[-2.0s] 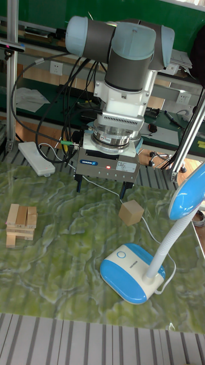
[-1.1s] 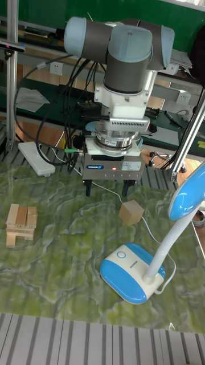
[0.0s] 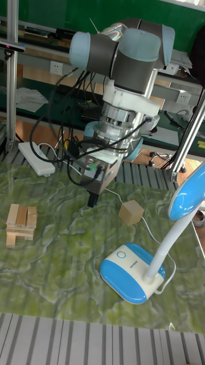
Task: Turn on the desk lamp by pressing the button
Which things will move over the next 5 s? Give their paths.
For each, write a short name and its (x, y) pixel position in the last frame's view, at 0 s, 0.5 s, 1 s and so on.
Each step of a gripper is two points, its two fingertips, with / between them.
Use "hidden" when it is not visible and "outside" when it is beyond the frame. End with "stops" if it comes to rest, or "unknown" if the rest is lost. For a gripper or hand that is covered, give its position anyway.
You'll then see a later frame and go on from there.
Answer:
robot gripper: (91, 206)/(100, 192) (98, 202)/(104, 194) (105, 198)/(109, 196) (109, 201)/(112, 200) (112, 205)/(115, 204) (115, 209)/(118, 208) (111, 211)/(114, 210) (111, 211)/(114, 210) (105, 209)/(110, 209) (96, 207)/(103, 207) (92, 205)/(106, 200)

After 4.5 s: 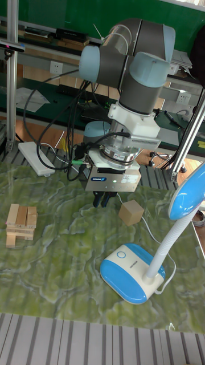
robot gripper: (96, 207)/(103, 207) (92, 205)/(106, 200) (87, 204)/(108, 193) (95, 208)/(110, 192) (105, 213)/(111, 193) (108, 215)/(112, 194) (109, 217)/(113, 195) (108, 217)/(113, 195) (107, 217)/(112, 195) (108, 218)/(112, 195) (113, 220)/(116, 198)

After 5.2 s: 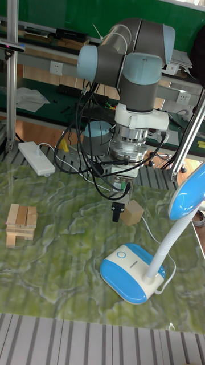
robot gripper: (115, 221)/(118, 199) (114, 220)/(117, 198) (113, 219)/(115, 197) (112, 219)/(114, 197) (111, 219)/(113, 197) (110, 220)/(112, 197) (110, 220)/(112, 198) (112, 223)/(114, 200) (119, 229)/(120, 206) (126, 236)/(127, 213) (125, 238)/(126, 216)

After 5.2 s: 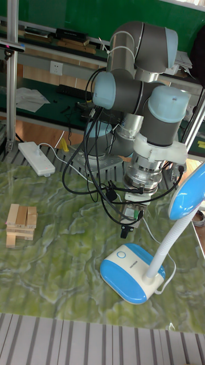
robot gripper: (123, 238)/(125, 216) (123, 242)/(125, 220) (123, 247)/(125, 224) (123, 250)/(125, 228) (126, 247)/(128, 225) (127, 254)/(127, 231) (127, 260)/(126, 237) (126, 262)/(127, 239) (123, 256)/(132, 235) (120, 250)/(136, 231) (111, 249)/(133, 233)

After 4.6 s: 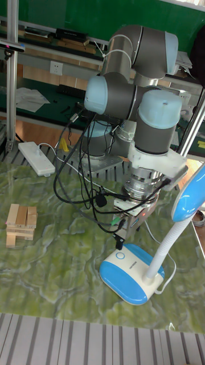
robot gripper: (119, 249)/(137, 230) (109, 249)/(132, 233) (99, 249)/(126, 236) (91, 249)/(121, 239) (91, 249)/(120, 240) (91, 249)/(118, 240) (92, 253)/(119, 244) (96, 261)/(126, 253) (100, 270)/(133, 261) (100, 270)/(134, 262) (100, 269)/(134, 260)

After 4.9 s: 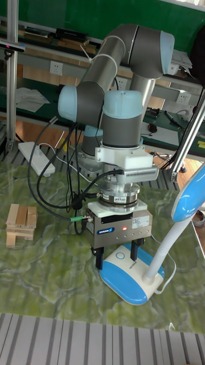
robot gripper: (100, 269)/(134, 260) (103, 268)/(134, 259) (107, 267)/(134, 258) (106, 264)/(134, 256) (98, 258)/(132, 252) (90, 252)/(130, 248) (85, 251)/(126, 249) (83, 257)/(120, 258) (83, 260)/(117, 262) (87, 257)/(121, 259) (88, 254)/(121, 257)

